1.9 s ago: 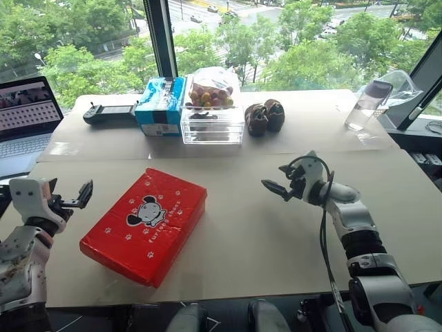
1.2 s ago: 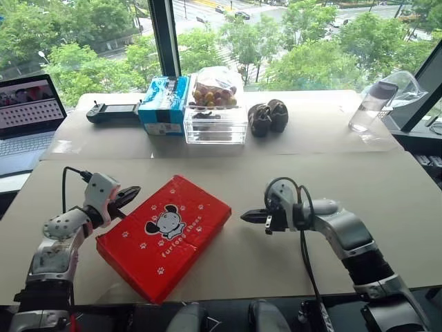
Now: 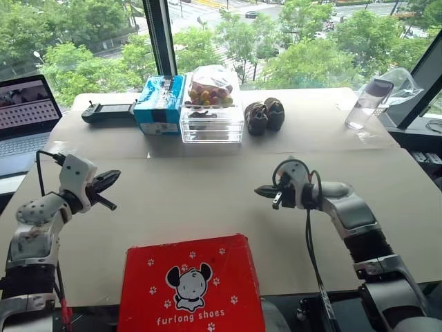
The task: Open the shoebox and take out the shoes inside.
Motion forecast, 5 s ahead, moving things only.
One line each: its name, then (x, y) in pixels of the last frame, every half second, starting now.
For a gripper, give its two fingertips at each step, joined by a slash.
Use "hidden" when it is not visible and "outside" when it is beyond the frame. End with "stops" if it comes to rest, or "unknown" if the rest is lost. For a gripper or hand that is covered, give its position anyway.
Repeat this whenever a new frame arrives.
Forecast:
red shoebox: (191, 293) (191, 293) (191, 293) (194, 276) (202, 235) (205, 215) (202, 205) stops
left gripper: (119, 170)/(121, 172) (103, 215)/(106, 217) (117, 279)/(119, 282) (143, 243)/(144, 247) (155, 215)/(156, 218) (158, 200)/(159, 202) (155, 179)/(157, 181) (118, 180)/(123, 184) (99, 199)/(122, 219) (101, 223)/(113, 258) (107, 215)/(117, 252)
right gripper: (255, 190)/(254, 192) (288, 206)/(287, 208) (281, 247)/(280, 250) (250, 236)/(251, 240) (246, 201)/(246, 205) (242, 185)/(243, 188) (244, 165)/(244, 167) (274, 167)/(272, 171) (286, 188)/(278, 209) (274, 213)/(273, 224) (251, 225)/(250, 229)

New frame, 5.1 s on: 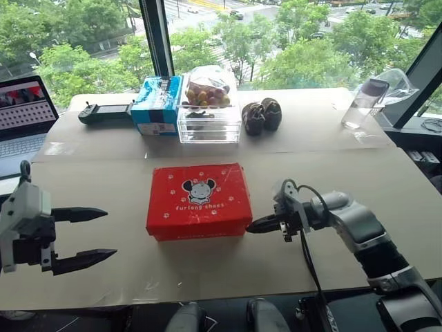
red shoebox: (201, 203) (191, 196) (189, 188) (187, 194) (187, 194) (189, 192) (183, 190) (177, 188) (180, 186) stops
white sneaker with brown trim: hidden (198, 209) (195, 209) (195, 209) (195, 209) (194, 207) (184, 192) (173, 177) (254, 129) (299, 146) (300, 154)
white sneaker with brown trim: hidden (189, 186) (186, 186) (186, 186) (186, 186) (187, 185) (182, 183) (178, 182) (181, 180) stops
left gripper: (108, 214)/(117, 250) (99, 210)/(112, 245) (100, 209)/(115, 242) (122, 210)/(134, 243) (122, 199)/(134, 233) (124, 199)/(138, 232) (126, 197)/(141, 230) (129, 195)/(144, 228) (130, 196)/(145, 228) (116, 193)/(134, 223) (95, 185)/(117, 213)
right gripper: (247, 228)/(246, 230) (215, 167)/(215, 170) (213, 140)/(212, 142) (208, 182)/(209, 196) (208, 175)/(206, 197) (213, 194)/(212, 212) (200, 184)/(201, 196) (187, 174)/(190, 180) (261, 132)/(264, 137) (271, 143)/(274, 155) (215, 145)/(220, 168)

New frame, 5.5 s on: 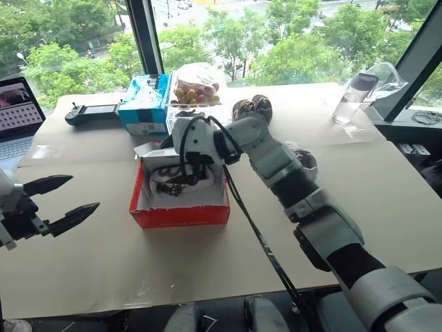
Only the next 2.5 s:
red shoebox: (181, 185) (174, 187) (171, 188) (171, 188) (179, 186) (175, 187)
white sneaker with brown trim: (300, 162) (292, 163) (289, 163) (289, 163) (299, 165) (292, 164)
white sneaker with brown trim: (182, 179) (174, 182) (168, 179) (162, 168) (205, 82) (247, 152)
left gripper: (73, 176)/(100, 203) (72, 177)/(100, 203) (78, 177)/(105, 202) (86, 174)/(112, 199) (101, 174)/(124, 198) (108, 165)/(131, 190)
right gripper: (160, 147)/(166, 182) (155, 168)/(159, 190) (146, 176)/(148, 187) (131, 165)/(133, 172) (200, 61)/(200, 68) (245, 139)/(244, 143)

